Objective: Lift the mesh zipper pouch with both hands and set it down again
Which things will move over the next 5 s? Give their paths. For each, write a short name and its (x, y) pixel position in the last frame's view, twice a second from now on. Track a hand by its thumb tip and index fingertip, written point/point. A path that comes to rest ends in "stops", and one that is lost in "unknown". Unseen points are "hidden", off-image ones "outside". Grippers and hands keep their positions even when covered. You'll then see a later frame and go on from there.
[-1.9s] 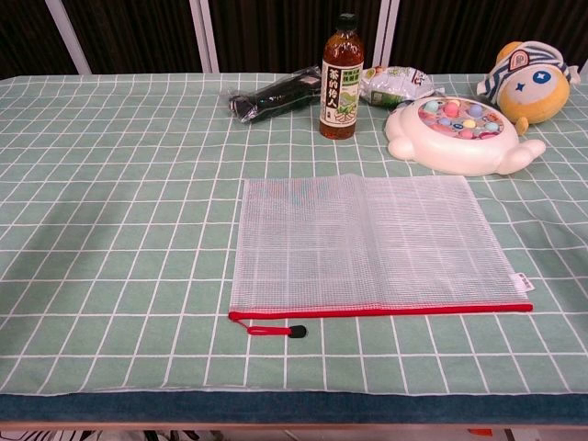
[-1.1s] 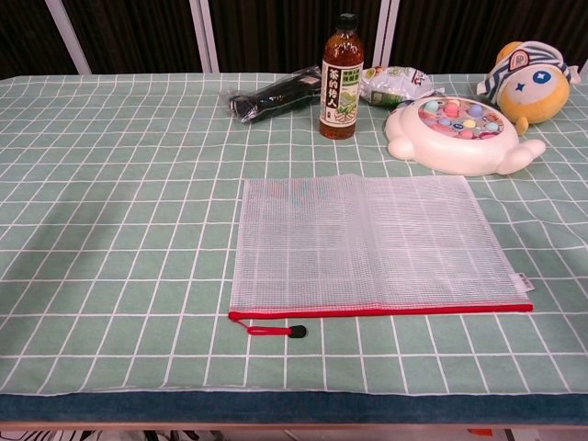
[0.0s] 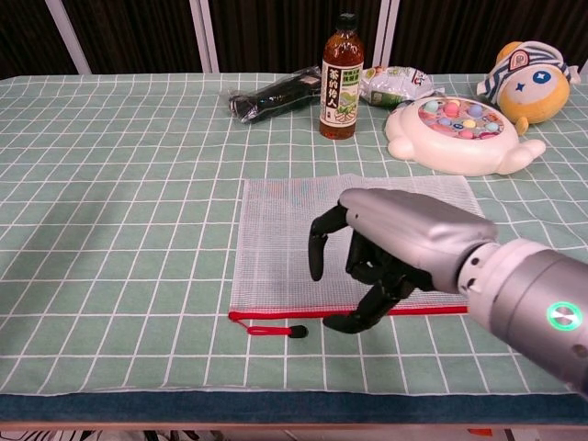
mesh pouch with red zipper: (368, 246) (368, 246) (368, 246) (368, 246) (368, 246) (368, 246) (368, 246) (371, 246) (372, 242) (384, 229) (402, 211)
right robot hand: (325, 322)/(316, 277) (292, 332)/(293, 296) (290, 343)/(288, 308) (284, 343)/(284, 318) (280, 345)/(283, 322) (283, 346)/(287, 330) (285, 329)/(284, 317) (288, 309)/(285, 302) (287, 256)/(283, 250) (273, 178)/(270, 172) (281, 111)/(277, 104)

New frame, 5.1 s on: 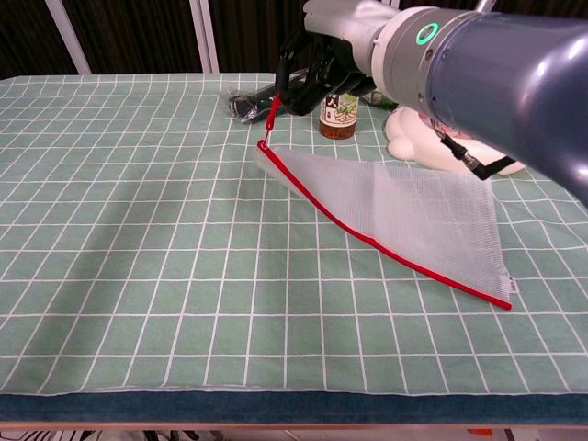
mesh pouch with red zipper: (405, 207) (407, 204) (408, 202) (408, 202) (408, 202) (408, 202) (408, 202) (408, 202) (407, 202) (405, 200) (399, 192)
left robot hand: outside (23, 77)/(64, 13) (107, 87)/(144, 44) (170, 118)/(203, 84) (203, 137)/(230, 106) (231, 141)/(253, 112) (255, 144)/(271, 120) (266, 140)/(277, 124) (264, 135)/(273, 121) (263, 127)/(270, 116) (265, 104)/(270, 95)
right robot hand: (284, 98)/(279, 91) (279, 86)/(274, 79) (278, 78)/(274, 72) (277, 74)/(273, 66) (277, 72)/(272, 65) (276, 71)/(271, 64) (276, 71)/(271, 63) (277, 71)/(271, 63) (276, 71)/(271, 63) (275, 71)/(269, 63) (277, 65)/(270, 57)

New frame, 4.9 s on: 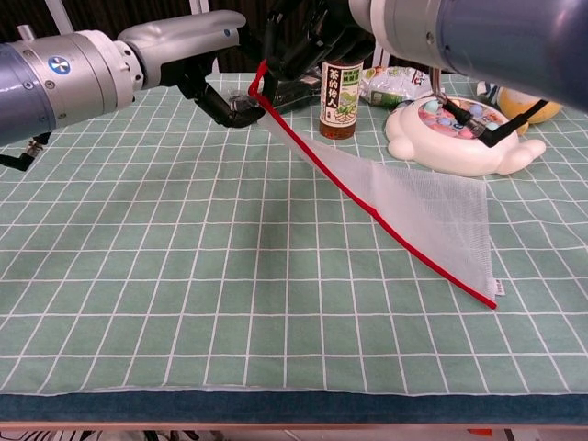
mesh pouch with red zipper: (401, 195) (391, 181) (381, 169) (358, 152) (338, 131) (331, 107) (324, 92) (334, 75) (339, 68) (342, 68) (345, 80)
left robot hand: (263, 111)/(267, 103) (271, 77)/(278, 64) (273, 60)/(280, 41) (265, 35)/(273, 24) (266, 12)/(273, 4) (261, 2)/(269, 0) (240, 0)/(248, 0) (215, 0)/(223, 0) (203, 0)/(210, 0) (199, 0)/(207, 0) (196, 0)/(210, 0)
right robot hand: (276, 70)/(269, 62) (284, 49)/(276, 40) (306, 52)/(298, 42) (328, 58)/(321, 48) (353, 67)/(348, 58) (382, 68)/(377, 59) (433, 57)/(430, 47) (494, 39)/(491, 30) (547, 24)/(544, 15) (580, 17)/(579, 5) (575, 32)/(585, 5)

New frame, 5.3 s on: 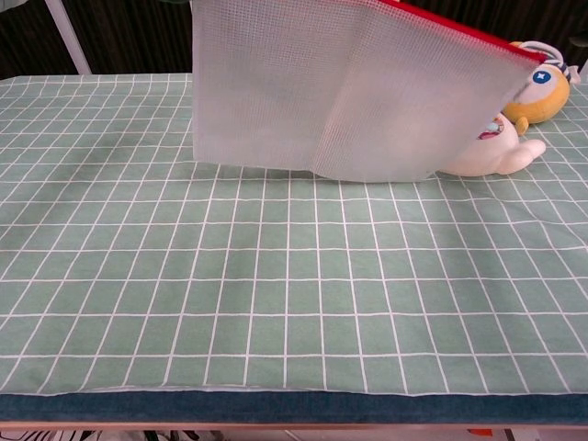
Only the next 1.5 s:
mesh pouch with red zipper: (347, 86) (313, 239) stops
left robot hand: (195, 0)/(211, 0) (179, 18)/(199, 0) (121, 42)/(152, 0) outside
right robot hand: (571, 40)/(586, 5) (560, 47)/(586, 0) outside outside

